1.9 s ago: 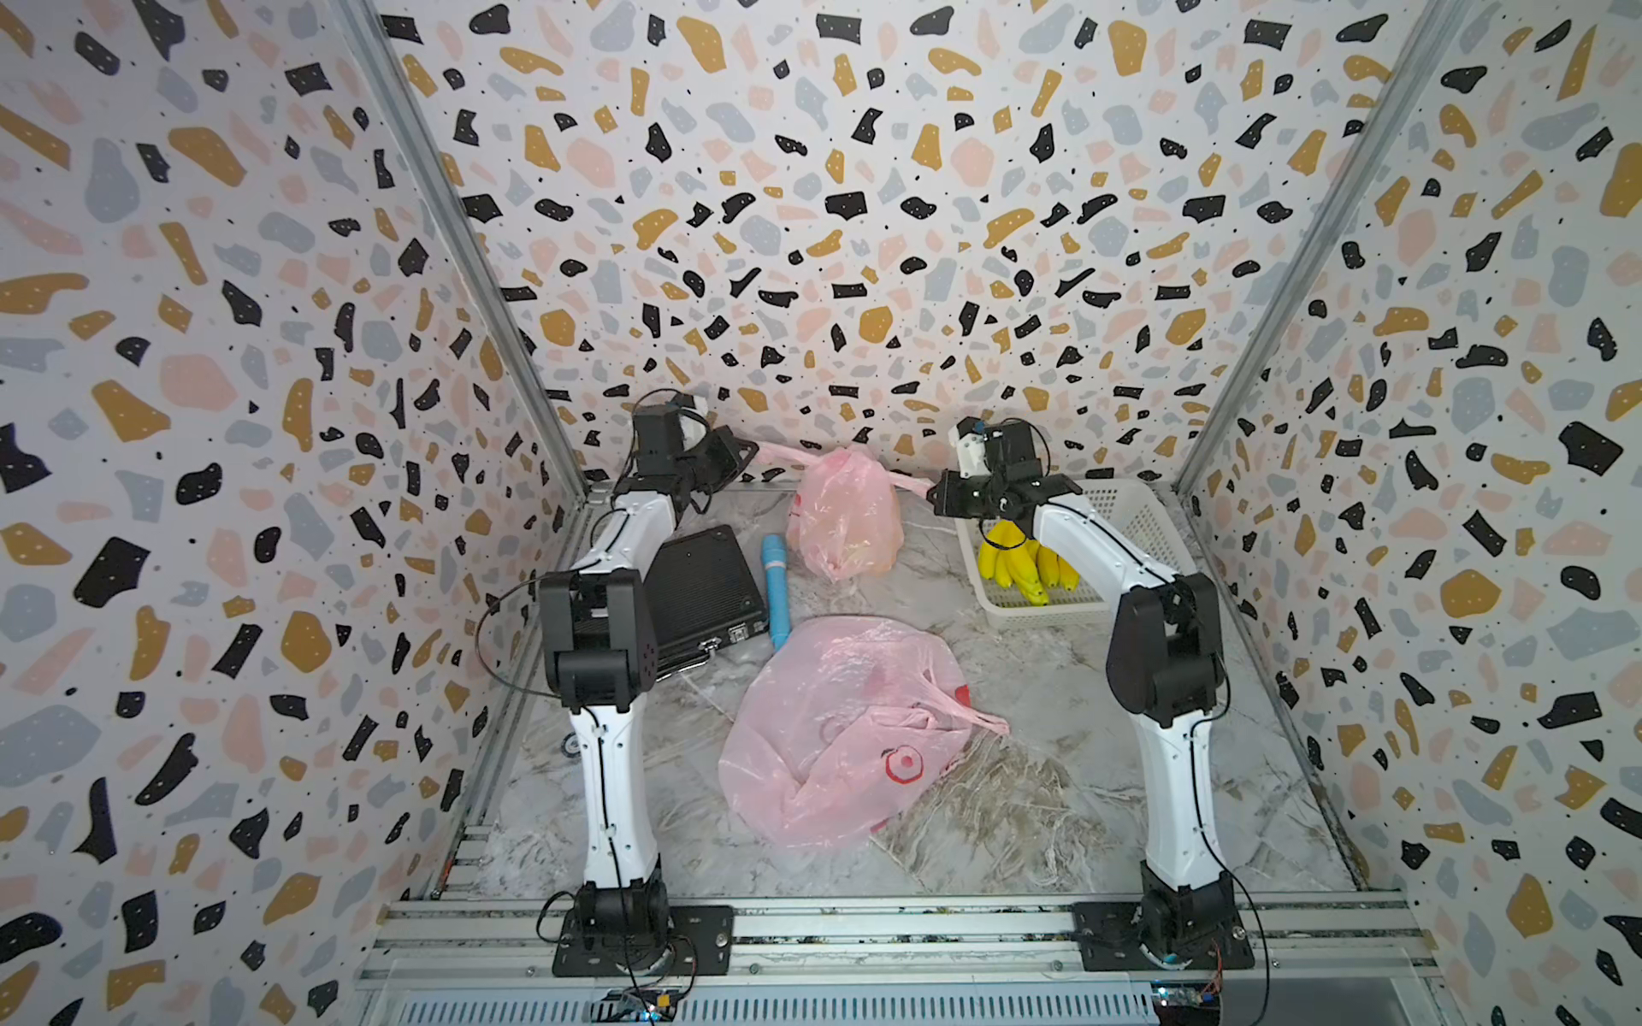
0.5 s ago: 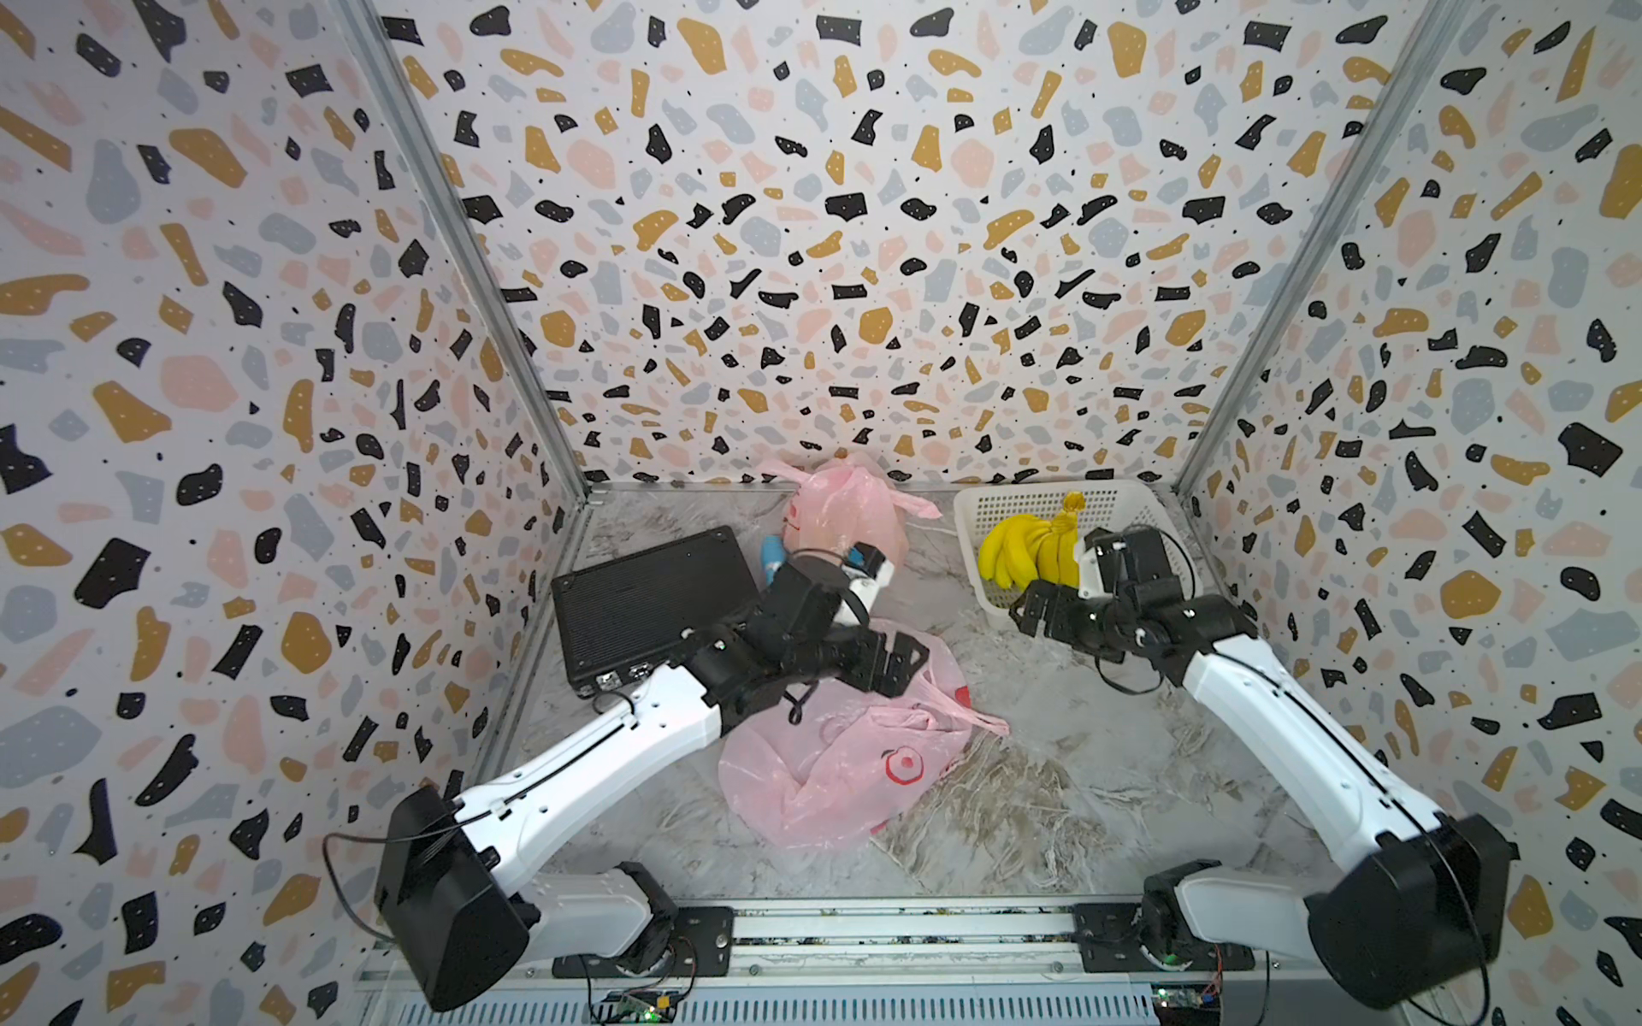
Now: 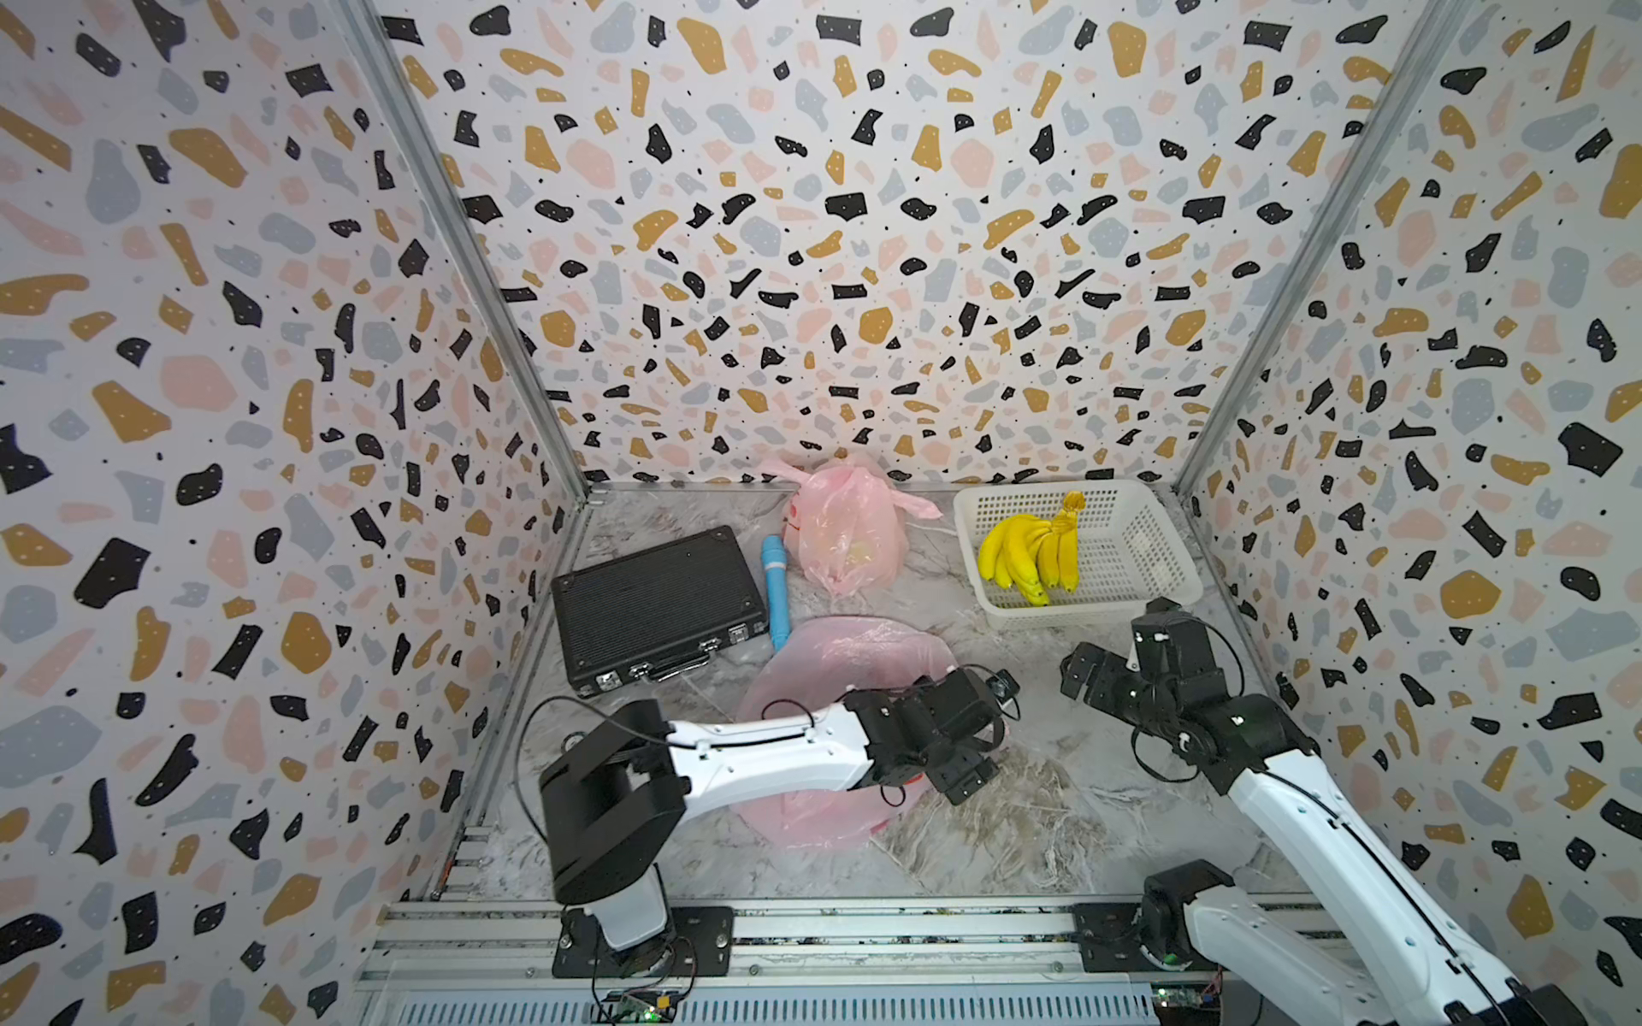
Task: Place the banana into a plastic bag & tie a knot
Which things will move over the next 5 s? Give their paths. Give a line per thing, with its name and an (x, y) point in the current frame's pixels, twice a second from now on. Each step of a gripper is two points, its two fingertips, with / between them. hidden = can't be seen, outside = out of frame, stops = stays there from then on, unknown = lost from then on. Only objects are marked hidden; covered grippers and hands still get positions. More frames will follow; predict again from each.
untied pink plastic bag: (844, 728) (844, 728) (847, 728) (852, 727) (852, 724) (839, 723) (834, 726) (828, 722) (822, 719) (844, 683) (851, 695)
robot's left gripper: (936, 701)/(979, 761) (976, 696)/(1005, 753) (984, 708)/(985, 710) (967, 615)/(968, 616) (913, 594)/(914, 594) (896, 586)/(897, 586) (886, 584)/(887, 584) (872, 579)/(873, 579) (838, 555)/(839, 555) (792, 487)/(793, 487) (783, 554)/(784, 554)
robot's right gripper: (1065, 665)/(1129, 693) (1082, 674)/(1147, 706) (1076, 683)/(1140, 715) (1050, 678)/(1106, 696) (983, 685)/(1012, 680) (925, 689)/(955, 680) (918, 674)/(956, 659) (887, 687)/(920, 673) (860, 683)/(861, 682) (898, 695)/(899, 694) (970, 736)/(971, 735)

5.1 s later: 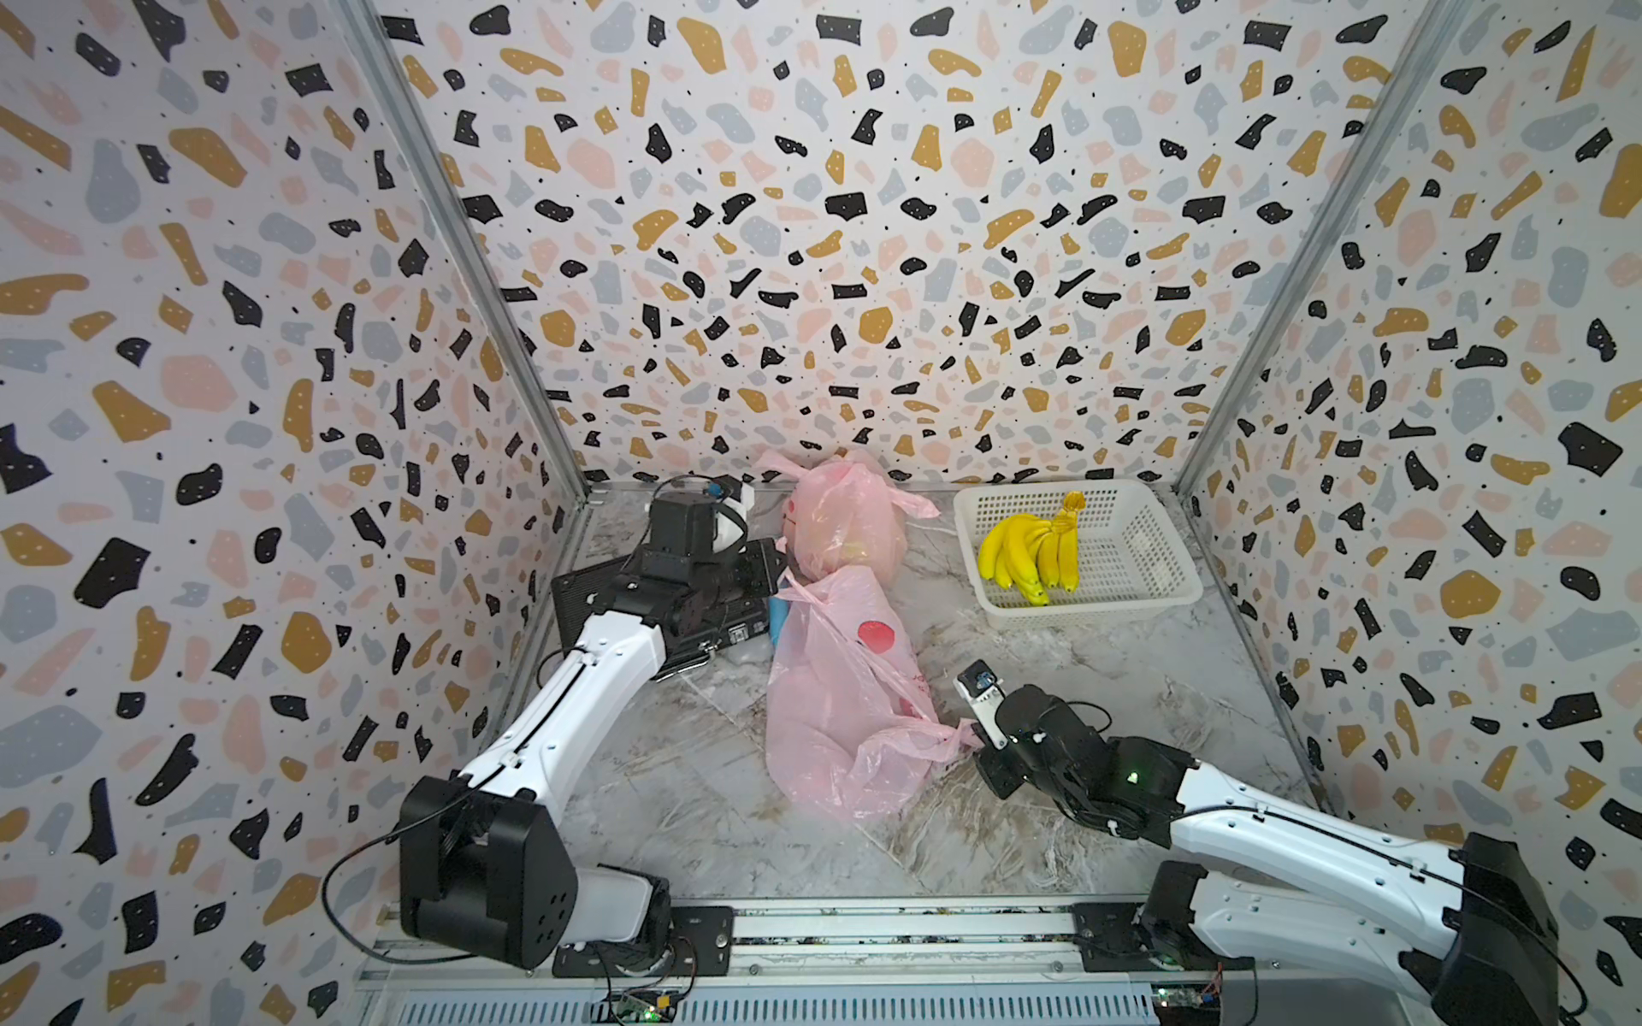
untied pink plastic bag: (852, 700) (849, 695) (849, 702) (825, 690) (786, 712) (789, 721) stops
robot's left gripper: (786, 560)/(787, 560) (839, 533)/(840, 533) (839, 529)/(841, 529) (832, 522)/(833, 522) (833, 531)/(834, 531) (832, 542)/(833, 542) (839, 546)/(840, 546) (844, 541)/(845, 541) (846, 541)/(848, 541) (845, 551)/(846, 551) (829, 549)/(829, 549)
robot's right gripper: (975, 728)/(975, 727) (956, 682)/(988, 659) (894, 655)/(905, 646) (874, 679)/(876, 678) (805, 756)/(846, 712) (852, 713)/(898, 672) (979, 557)/(1040, 561) (1013, 534)/(1071, 547) (1010, 540)/(1038, 545) (1026, 546)/(1046, 547) (994, 520)/(1011, 521)

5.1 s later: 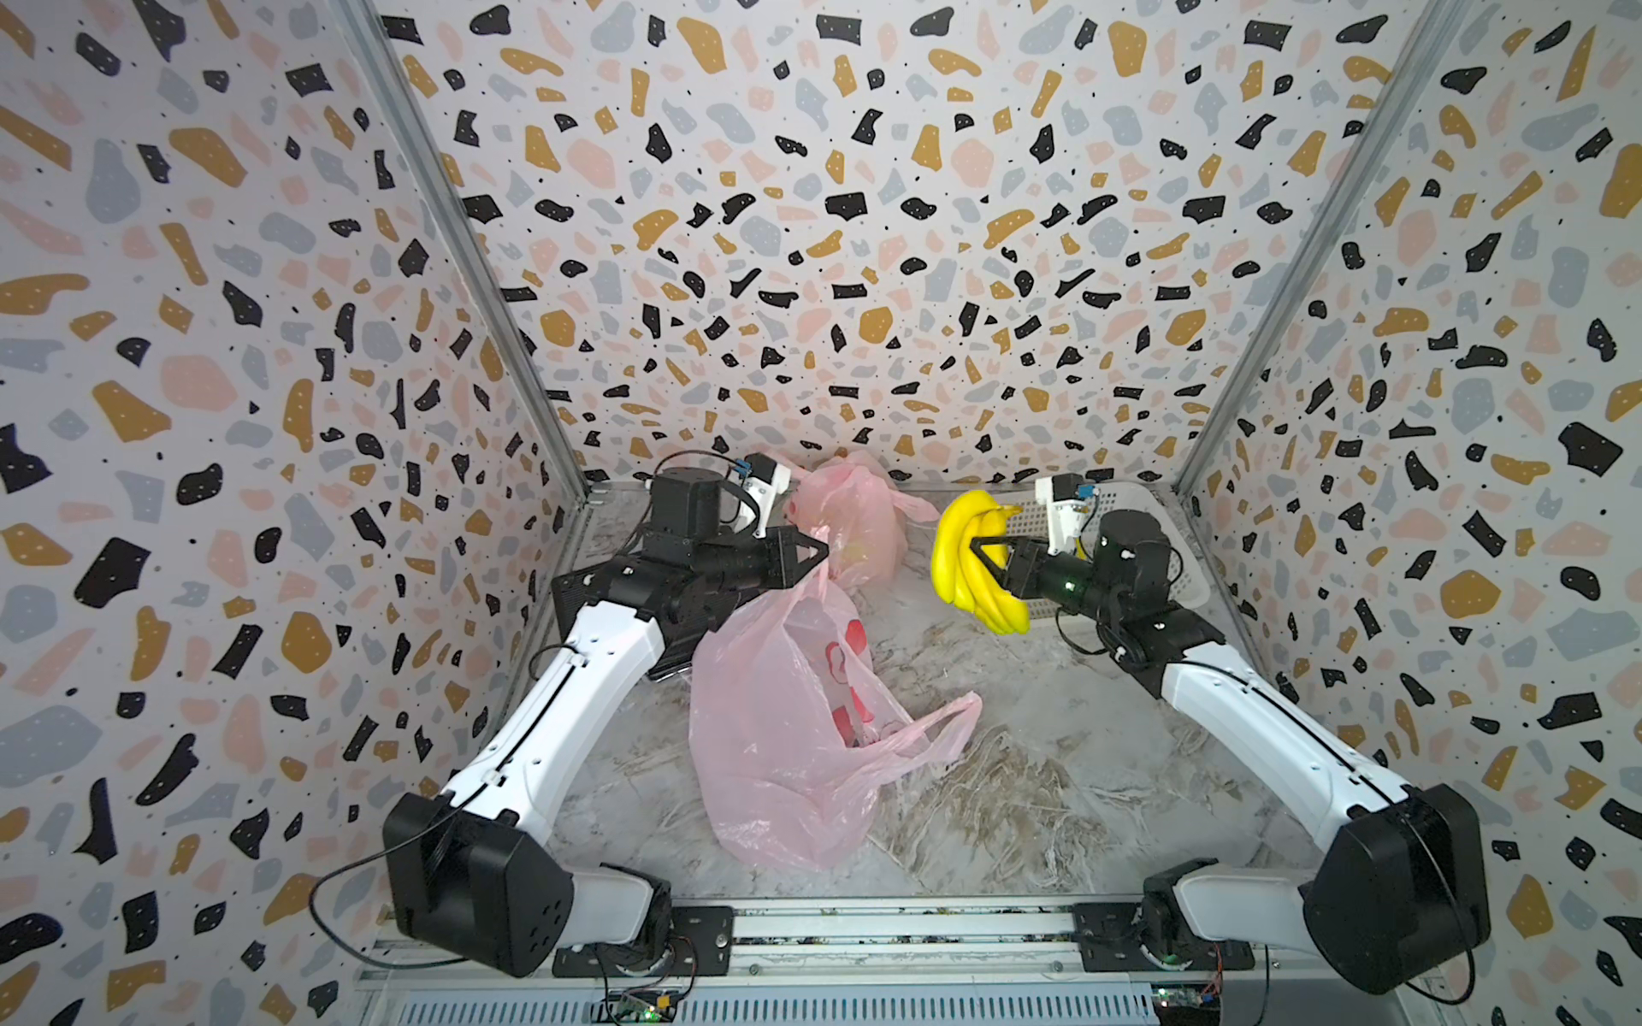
untied pink plastic bag: (800, 723) (799, 723) (798, 723) (798, 726) (798, 726) (826, 706) (858, 687) (894, 675) stops
large banana bunch: (977, 564) (910, 645) (870, 705) (844, 723) (852, 687) (875, 673) (897, 661) (912, 654) (902, 642) (885, 644) (885, 646)
robot's left gripper: (828, 551)/(828, 551) (822, 561)/(823, 561) (818, 563)/(819, 563) (814, 566)/(815, 566) (811, 573)/(812, 573) (816, 582)/(816, 582) stops
robot's right gripper: (975, 541)/(988, 542) (885, 622)/(883, 622) (864, 667)/(861, 675) (835, 679)/(833, 692) (837, 650)/(838, 663) (847, 644)/(851, 657) (883, 618)/(896, 629) (909, 618)/(926, 632) (906, 602)/(923, 617) (888, 577)/(946, 591) (971, 565)/(1032, 564)

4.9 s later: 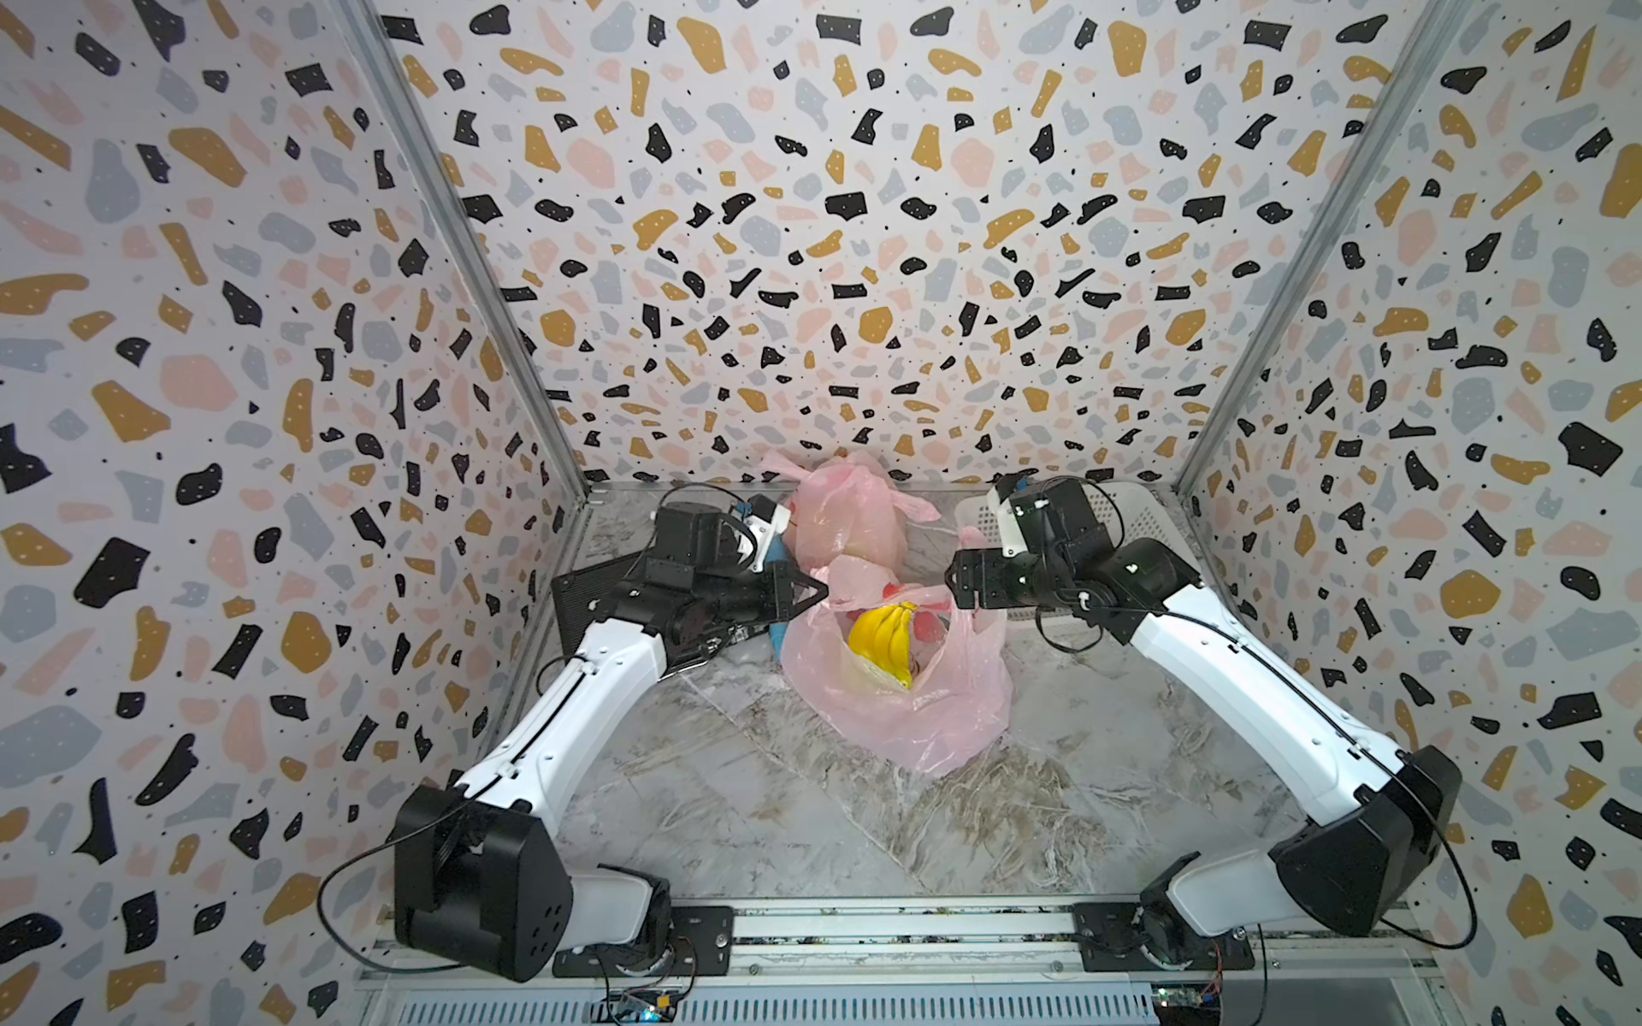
small banana bunch: hidden (1067, 551) (1067, 551) (1067, 551) (1065, 551) (1062, 551) (1046, 518) (993, 527) (922, 557) (883, 593) (886, 623)
robot's left gripper: (826, 591)/(826, 591) (825, 586)/(826, 585) (825, 578)/(826, 577) (823, 578)/(823, 578) (822, 579)/(823, 579) (821, 580)/(822, 580) (818, 573)/(819, 573) (818, 538)/(819, 538) stops
robot's right gripper: (948, 576)/(1009, 574) (1039, 556)/(1097, 561) (1056, 556)/(1096, 561) (1046, 537)/(1086, 542) (1039, 536)/(1077, 542) (1036, 532)/(1065, 537) (1042, 473)/(1069, 481) (965, 464)/(987, 460) (903, 501)/(926, 484) (847, 554)/(875, 534) (852, 608)/(881, 583)

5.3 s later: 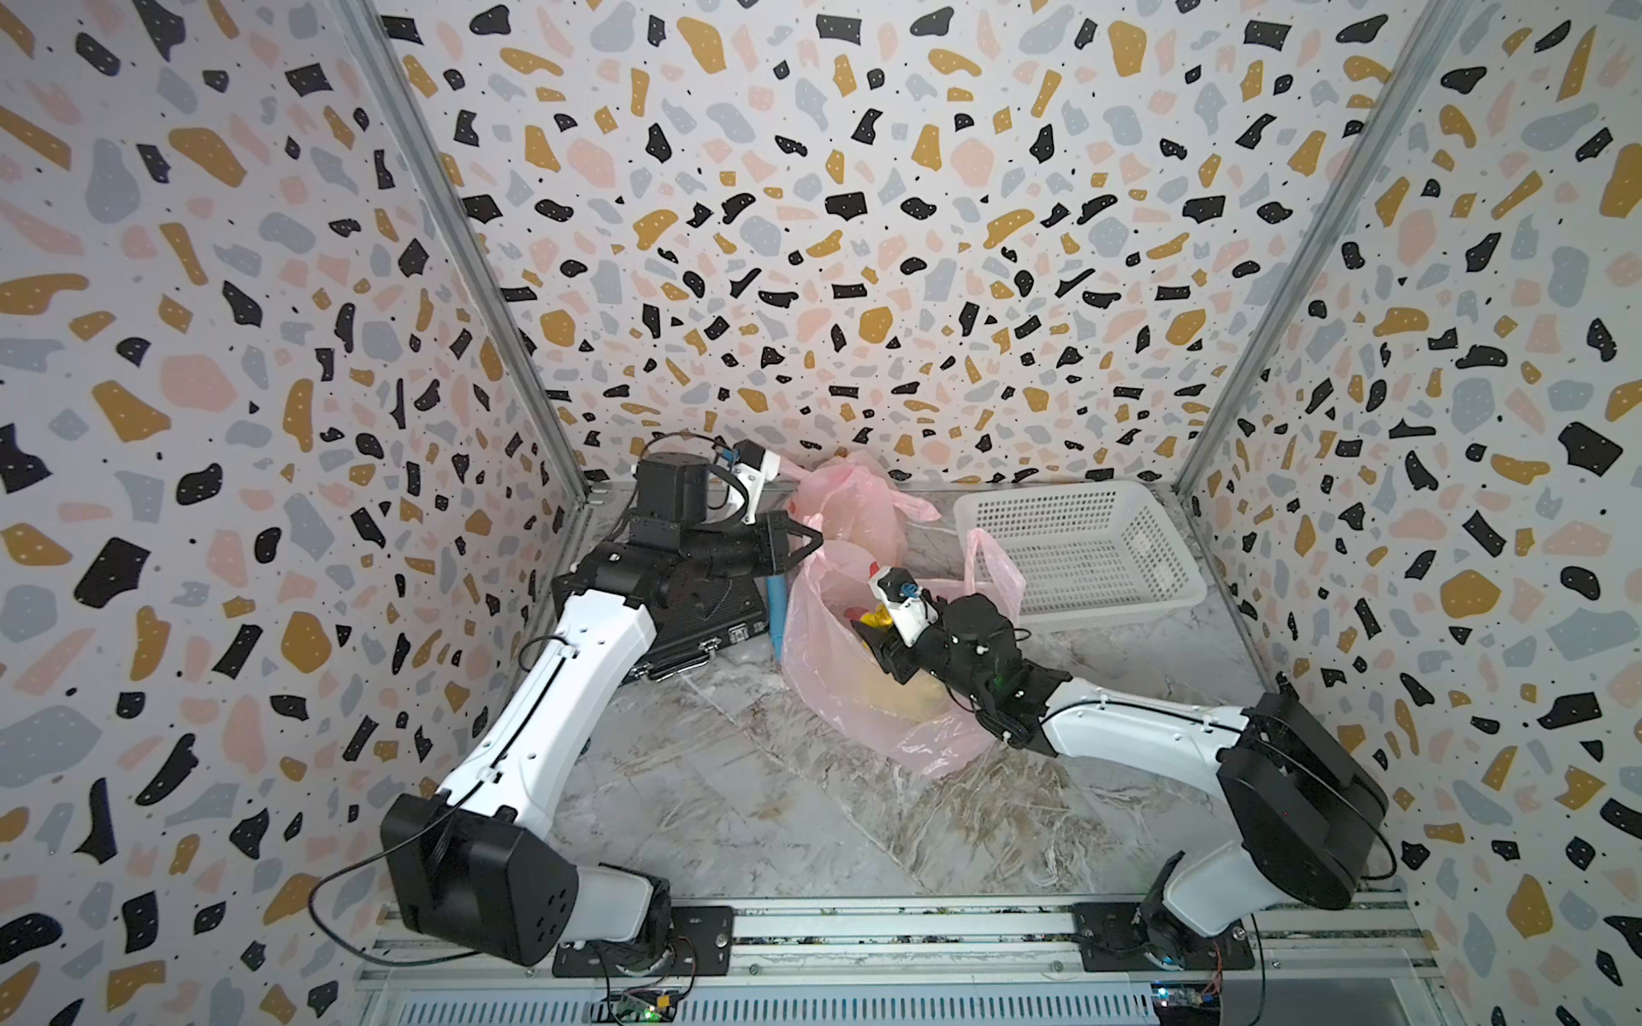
untied pink plastic bag: (895, 657) (895, 659) (890, 657) (890, 657) (890, 657) (890, 657) (890, 656) (871, 667) (841, 687) (867, 677) (869, 718)
large banana bunch: (893, 669) (893, 677) (890, 664) (890, 664) (890, 664) (890, 664) (894, 671) (881, 701) (852, 724) (877, 707) (877, 779)
small banana bunch: (888, 639) (864, 631) (883, 630) (885, 628) (885, 628) (885, 628) (890, 631) (885, 650) (861, 672) (880, 659) hidden
robot's left gripper: (820, 539)/(821, 539) (817, 538)/(818, 538) (813, 542)/(814, 542) (812, 542)/(812, 542) (812, 544)/(812, 544) (812, 544)/(812, 544) (801, 549)/(802, 549) (753, 511)/(754, 511) (740, 526)/(741, 526) (747, 547)/(748, 547) (733, 557)/(734, 557)
robot's right gripper: (855, 620)/(883, 594) (851, 651)/(896, 596) (922, 572)/(981, 534) (945, 520)/(996, 498) (912, 534)/(960, 503) (938, 536)/(958, 519) (936, 527)/(937, 526) (965, 492)/(965, 491) (952, 532)/(952, 532) (948, 531)/(949, 531) (980, 534)/(980, 534)

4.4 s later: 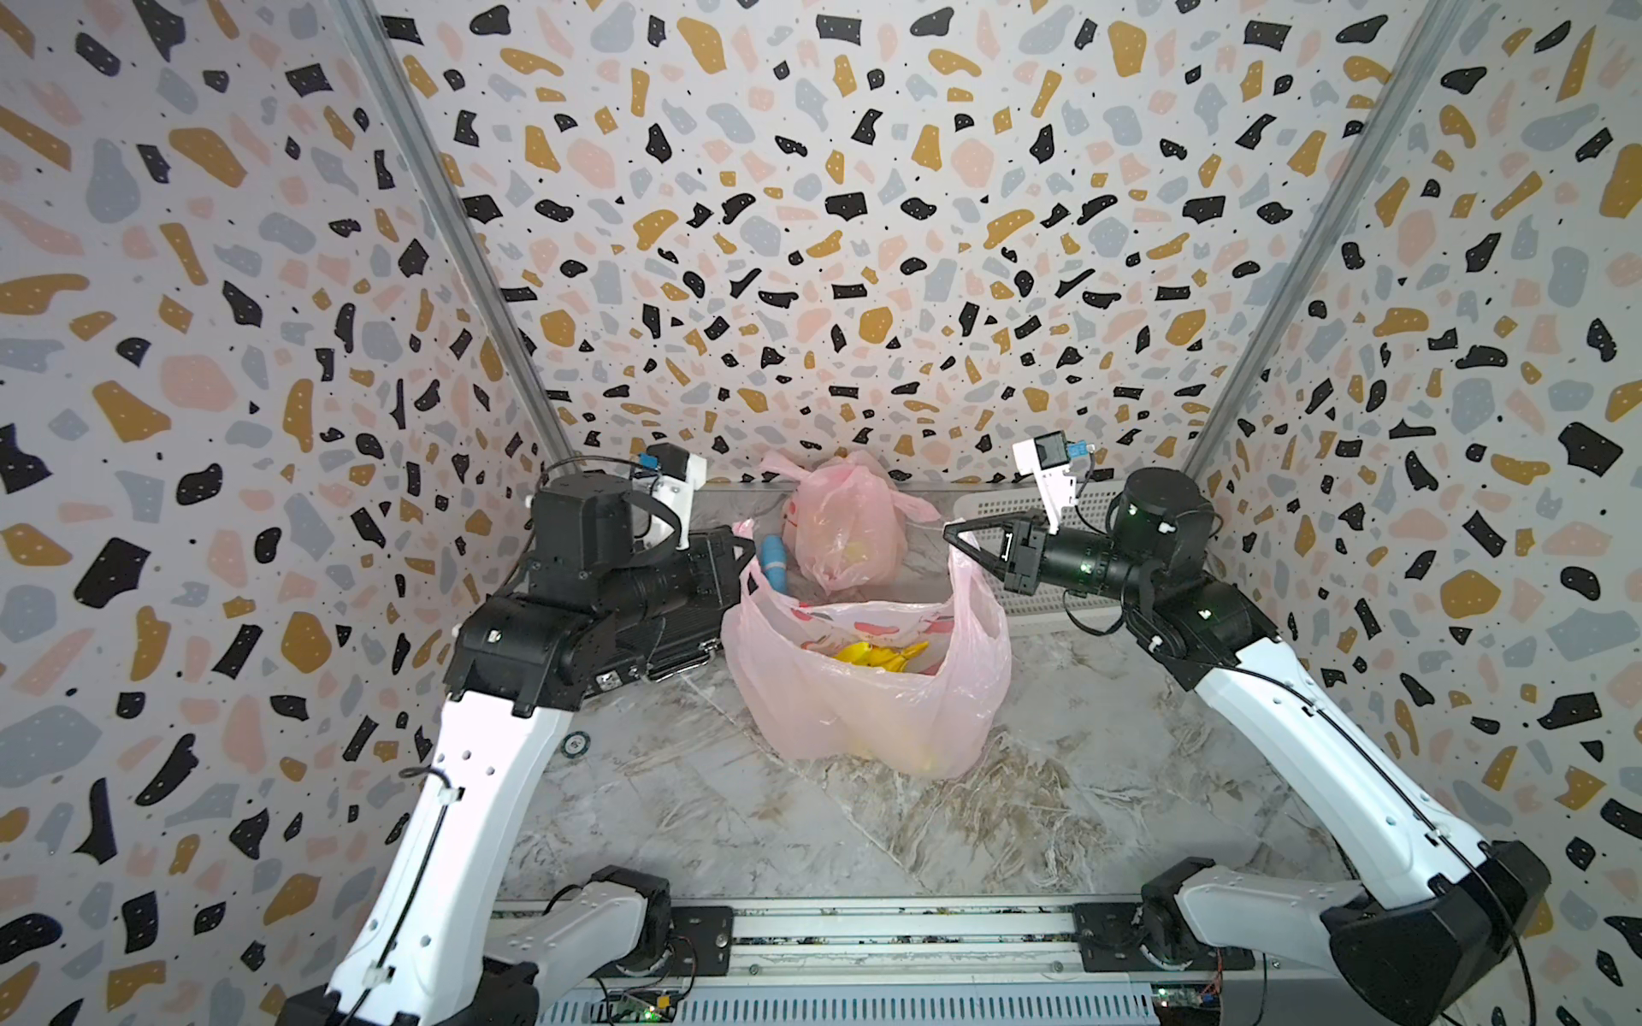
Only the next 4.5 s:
untied pink plastic bag: (867, 672) (869, 712) (868, 726) (866, 722) (863, 718) (857, 718) (856, 718) (853, 718) (851, 718) (874, 700)
large banana bunch: (877, 698) (877, 769) (874, 795) (869, 789) (863, 783) (854, 777) (854, 777) (854, 777) (852, 775) (851, 749)
robot's left gripper: (752, 546)/(753, 546) (729, 556)/(730, 556) (760, 560)/(761, 560) (754, 550)/(755, 550) (751, 548)/(752, 548) (746, 548)/(747, 548) (744, 550)/(745, 550) (741, 551)/(742, 551) (724, 552)/(755, 551) (706, 564)/(769, 575)
robot's right gripper: (945, 530)/(946, 530) (983, 533)/(983, 533) (955, 537)/(956, 537) (976, 524)/(996, 515) (907, 561)/(925, 525) (768, 625)/(798, 587) (728, 600)/(757, 563) (714, 599)/(735, 575) (724, 581)/(725, 581) (789, 551)/(789, 550)

